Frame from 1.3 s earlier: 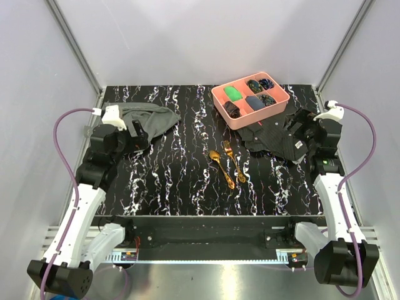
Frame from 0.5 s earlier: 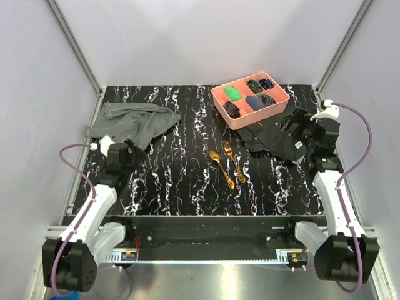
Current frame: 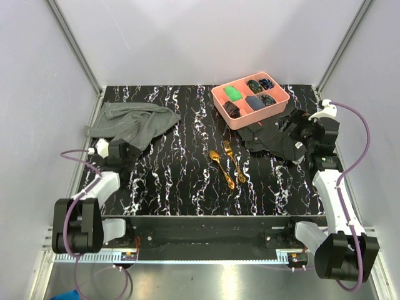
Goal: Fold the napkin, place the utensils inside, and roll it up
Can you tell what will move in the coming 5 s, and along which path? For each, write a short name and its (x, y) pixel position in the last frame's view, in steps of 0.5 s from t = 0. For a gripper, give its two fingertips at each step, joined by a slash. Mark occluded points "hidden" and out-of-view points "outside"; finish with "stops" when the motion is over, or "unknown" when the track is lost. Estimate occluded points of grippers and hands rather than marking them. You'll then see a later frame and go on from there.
grey cloth napkin: (136, 122) (136, 122) (136, 122) (136, 122) (151, 131) (168, 144) (169, 144) (169, 144) (169, 144) (172, 147) (175, 151)
robot's left gripper: (127, 166)/(137, 151) (131, 158)/(135, 151) (132, 152)/(133, 150) (141, 143)/(141, 143) (188, 144)/(188, 144) (186, 150)/(205, 147) (132, 160)/(149, 148) (133, 161)/(148, 149) (129, 162)/(143, 149) (118, 155)/(133, 141) (113, 142)/(127, 133)
robot's right gripper: (279, 117)/(297, 124) (278, 117)/(296, 124) (277, 118)/(295, 124) (275, 117)/(293, 123) (255, 118)/(271, 122) (237, 120)/(254, 122) (203, 156)/(217, 153) (206, 172)/(217, 169) (204, 176)/(214, 173) (208, 184)/(208, 184) (214, 196)/(214, 196)

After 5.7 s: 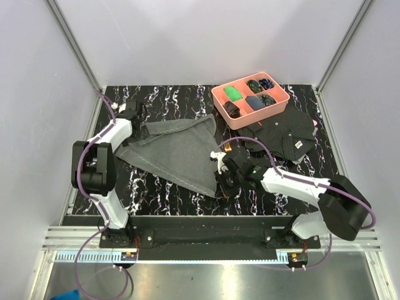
robot's left gripper: (128, 144)/(142, 138) (123, 148)/(136, 142) (123, 152)/(134, 147) (128, 155)/(128, 155) (128, 146)/(128, 146) (123, 156)/(132, 152) (124, 156)/(132, 152) (124, 157)/(133, 153) (128, 154)/(132, 152) (127, 151)/(128, 151) (118, 137)/(118, 137)
robot's right gripper: (216, 196)/(216, 196) (222, 196)/(222, 196) (222, 195)/(222, 195) (223, 195)/(223, 195) (224, 195)/(224, 195) (225, 195)/(225, 195) (225, 195)/(225, 195) (224, 195)/(224, 195) (223, 192)/(223, 192) (223, 192)/(223, 192) (220, 164)/(220, 164)

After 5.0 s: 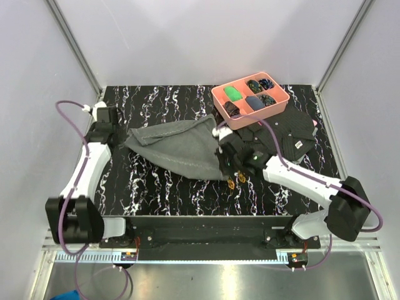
grey cloth napkin: (179, 147) (153, 132) (168, 142) (157, 115) (147, 106) (145, 121) (148, 132) (150, 139) stops
robot's left gripper: (119, 138)/(119, 138) (80, 106)/(80, 106) (83, 98)/(83, 98) (79, 91)/(79, 91) (41, 96)/(41, 96) (64, 103)/(64, 103) (75, 104)/(81, 101) (72, 112)/(93, 102) (105, 150)/(124, 138) (99, 179)/(112, 162) (102, 184)/(111, 168)
robot's right gripper: (221, 168)/(221, 168) (229, 110)/(229, 110) (231, 73)/(231, 73) (225, 57)/(225, 57) (236, 54)/(236, 54) (202, 48)/(202, 48) (189, 83)/(189, 83) (192, 90)/(209, 84) (182, 124)/(196, 120) (184, 148)/(198, 147) (186, 150)/(200, 149)

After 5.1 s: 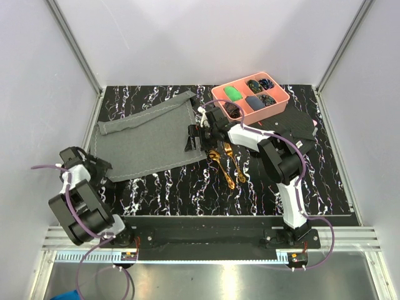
grey cloth napkin: (150, 139) (149, 139) (149, 140) (149, 140) (151, 142) (156, 149) (157, 154) (159, 158) stops
robot's left gripper: (104, 184)/(111, 169) (109, 175)/(109, 175) (87, 172)/(95, 160) (103, 160)/(121, 146) (132, 142)/(150, 131) (140, 133)/(156, 121) (133, 138)/(146, 127) (140, 124)/(151, 115) (146, 127)/(156, 120) (150, 126)/(153, 124) (146, 127)/(157, 119)
robot's right gripper: (186, 150)/(200, 149) (186, 150)/(201, 149) (186, 150)/(201, 149) (184, 149)/(198, 148) (183, 156)/(197, 155) (186, 177)/(201, 176) (189, 189)/(205, 186) (188, 183)/(204, 179) (189, 183)/(205, 179) (190, 181)/(206, 177) (184, 174)/(201, 168)

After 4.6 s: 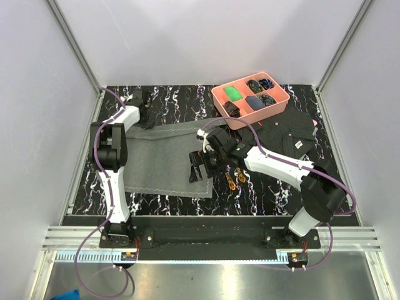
grey cloth napkin: (159, 160) (157, 160) (155, 161) (148, 167) (144, 171) (144, 171) (145, 169) (148, 167) (150, 167) (151, 167) (153, 169)
robot's left gripper: (151, 126)/(152, 125) (143, 123)/(158, 113) (109, 118)/(124, 103) (92, 131)/(108, 115) (102, 148)/(118, 133) (102, 148)/(119, 134) (110, 157)/(126, 143) (135, 175)/(149, 161) (133, 171)/(147, 157) (126, 155)/(140, 141) (134, 161)/(147, 147)
robot's right gripper: (190, 181)/(207, 177) (180, 170)/(196, 164) (168, 171)/(183, 167) (138, 192)/(152, 186) (178, 153)/(191, 144) (185, 160)/(193, 152) (189, 151)/(189, 151) (199, 127)/(199, 127) (194, 128)/(207, 126) (176, 139)/(188, 133) (186, 151)/(199, 148)

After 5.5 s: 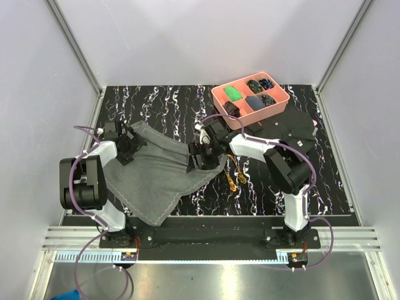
grey cloth napkin: (156, 171) (157, 171) (157, 171) (157, 171) (157, 171) (158, 170) (161, 166) (166, 161) stops
robot's left gripper: (133, 159)/(146, 145) (120, 142)/(137, 131) (117, 143)/(136, 134) (118, 144)/(136, 135) (119, 145)/(136, 135) (117, 145)/(134, 134) (117, 146)/(133, 134) (124, 146)/(140, 135) (174, 147)/(193, 147) (240, 155)/(249, 159) (241, 161)/(248, 164)
robot's right gripper: (188, 171)/(202, 170) (162, 130)/(173, 124) (162, 136)/(171, 131) (164, 138)/(170, 135) (167, 137)/(170, 135) (170, 136)/(170, 136) (185, 123)/(185, 123) (190, 116)/(201, 115) (202, 99)/(219, 99) (279, 107)/(296, 116) (278, 108)/(295, 117)

